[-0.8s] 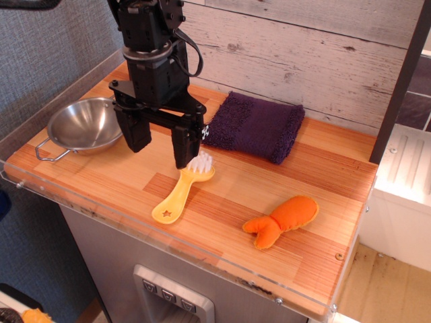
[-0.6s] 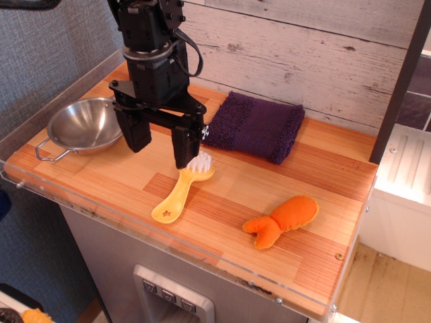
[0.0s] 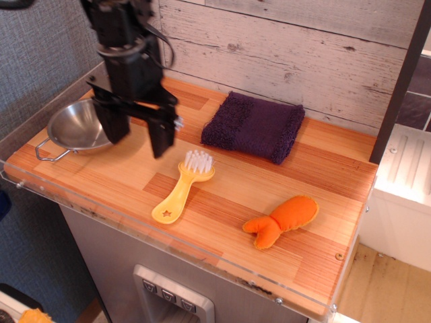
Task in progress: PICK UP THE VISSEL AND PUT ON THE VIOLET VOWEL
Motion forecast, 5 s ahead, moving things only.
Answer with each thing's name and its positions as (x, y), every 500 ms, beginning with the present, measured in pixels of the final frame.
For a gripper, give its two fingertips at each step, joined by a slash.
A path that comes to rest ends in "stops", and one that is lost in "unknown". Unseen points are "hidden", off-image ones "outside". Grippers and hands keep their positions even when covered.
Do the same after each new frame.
steel pan with wire handles: (88, 126) (88, 126) (88, 128) (87, 125) (86, 135) (160, 110) (210, 97) (223, 103) (236, 109) (246, 113) (246, 113)
black robot gripper: (118, 140)/(159, 156) (98, 139)/(134, 154) (108, 144)/(135, 161) (109, 138)/(123, 147) (108, 138)/(118, 145) (183, 111)/(193, 118) (228, 96)/(243, 103) (229, 96)/(255, 105) (230, 97)/(268, 107) (211, 100)/(257, 112) (110, 112)/(152, 124)

